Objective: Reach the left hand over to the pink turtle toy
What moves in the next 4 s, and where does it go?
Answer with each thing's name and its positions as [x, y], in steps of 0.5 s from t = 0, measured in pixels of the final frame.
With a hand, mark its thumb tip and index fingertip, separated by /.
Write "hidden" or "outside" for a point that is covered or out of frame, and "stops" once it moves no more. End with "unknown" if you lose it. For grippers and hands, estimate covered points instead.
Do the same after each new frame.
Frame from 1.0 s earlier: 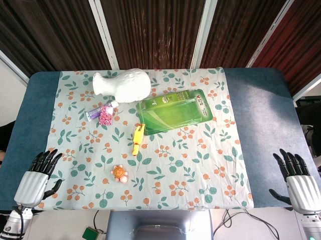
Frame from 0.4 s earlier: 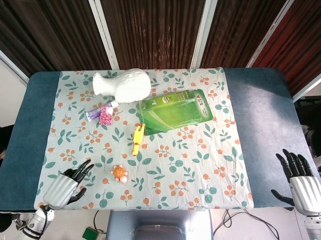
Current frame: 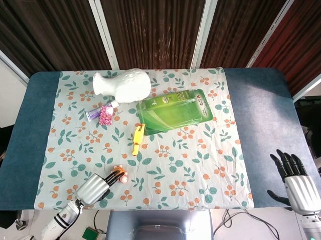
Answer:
left robot hand: [109, 190]/[124, 173] [114, 183]/[126, 169] [116, 180]/[125, 170] [120, 180]/[131, 167] [120, 181]/[129, 169] [120, 180]/[127, 170] [118, 183]/[131, 166] [88, 186]/[96, 164] [66, 188]/[68, 163]
right robot hand: [267, 191]/[271, 155] [268, 191]/[271, 155] [268, 191]/[272, 155] [268, 191]/[271, 155] [268, 191]/[271, 155] [268, 192]/[271, 155] [268, 192]/[271, 155] [266, 193]/[268, 157] [264, 194]/[265, 158]

